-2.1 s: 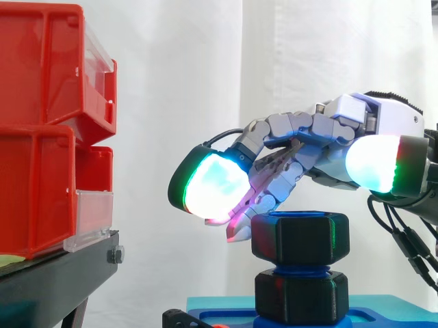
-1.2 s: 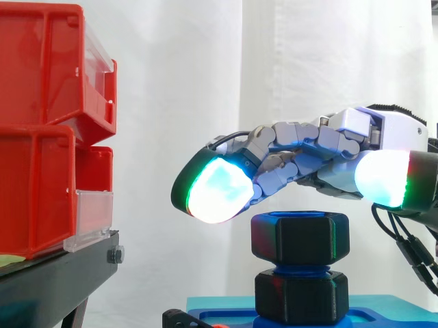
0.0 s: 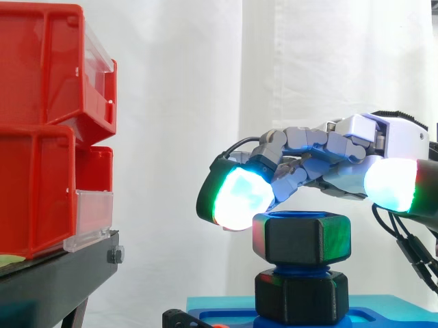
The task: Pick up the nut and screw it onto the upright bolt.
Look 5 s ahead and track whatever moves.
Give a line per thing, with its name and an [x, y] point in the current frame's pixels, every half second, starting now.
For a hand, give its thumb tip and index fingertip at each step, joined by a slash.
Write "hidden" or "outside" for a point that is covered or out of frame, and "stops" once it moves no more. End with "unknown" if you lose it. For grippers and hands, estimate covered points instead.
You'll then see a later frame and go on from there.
five-fingered robot hand: [369, 182]/[234, 224] [370, 176]/[250, 209] [370, 165]/[246, 196] [368, 148]/[227, 183] [367, 153]/[220, 188] [364, 172]/[219, 209] [362, 191]/[218, 230] [361, 196]/[231, 233] [360, 180]/[221, 204] [363, 178]/[207, 206] [366, 185]/[202, 223]

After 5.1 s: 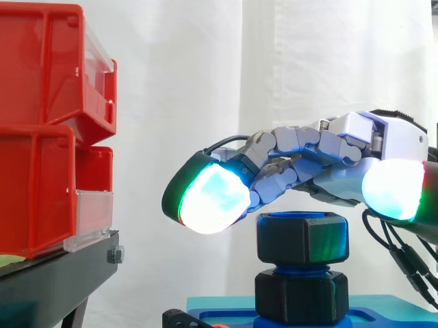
five-fingered robot hand: [367, 187]/[201, 227] [364, 189]/[224, 241] [363, 194]/[243, 248] [357, 187]/[250, 237] [364, 163]/[247, 218] [368, 166]/[238, 219] [372, 176]/[229, 226] [373, 185]/[228, 232] [373, 200]/[253, 246] [373, 204]/[255, 248] [369, 195]/[230, 237]

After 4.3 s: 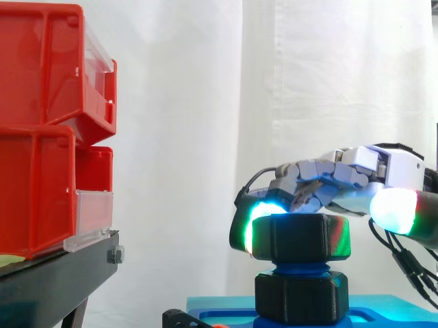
five-fingered robot hand: [374, 208]/[266, 253] [371, 198]/[240, 242] [367, 189]/[214, 231] [362, 193]/[204, 235] [361, 204]/[215, 246] [363, 207]/[235, 247] [362, 185]/[246, 225] [361, 145]/[225, 184] [362, 152]/[211, 194] [363, 168]/[219, 212] [364, 183]/[231, 228]

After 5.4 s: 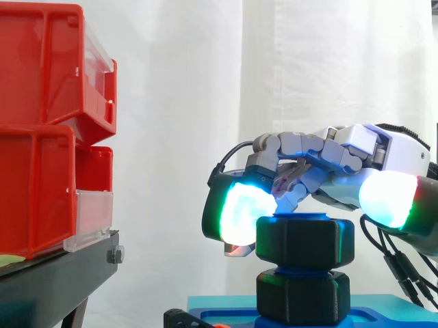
five-fingered robot hand: [364, 195]/[242, 241] [363, 175]/[249, 219] [361, 154]/[256, 198] [357, 139]/[210, 167] [352, 170]/[195, 205] [354, 192]/[216, 235] [355, 203]/[243, 247] [357, 210]/[269, 254] [359, 211]/[251, 250] [361, 212]/[233, 245] [365, 218]/[222, 245]

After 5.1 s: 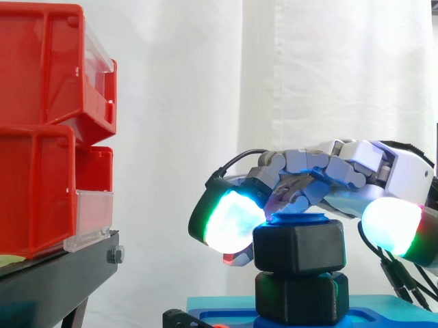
five-fingered robot hand: [366, 222]/[225, 249] [363, 223]/[255, 260] [362, 207]/[257, 242] [355, 211]/[227, 240] [347, 215]/[198, 238] [353, 223]/[212, 246] [362, 231]/[236, 256] [366, 227]/[253, 257] [367, 213]/[253, 246] [371, 197]/[221, 221] [375, 206]/[225, 236]

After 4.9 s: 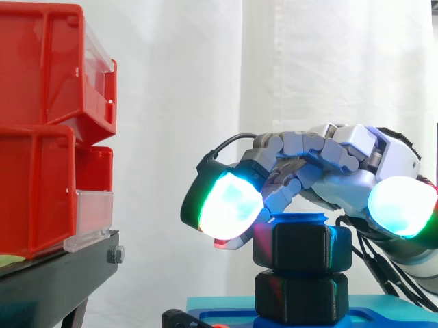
five-fingered robot hand: [375, 204]/[220, 234] [374, 212]/[245, 243] [374, 206]/[263, 238] [372, 184]/[241, 210] [375, 185]/[220, 200] [376, 214]/[219, 233] [374, 229]/[224, 251] [376, 244]/[229, 263] [373, 232]/[256, 263] [370, 210]/[258, 243] [366, 195]/[227, 221]

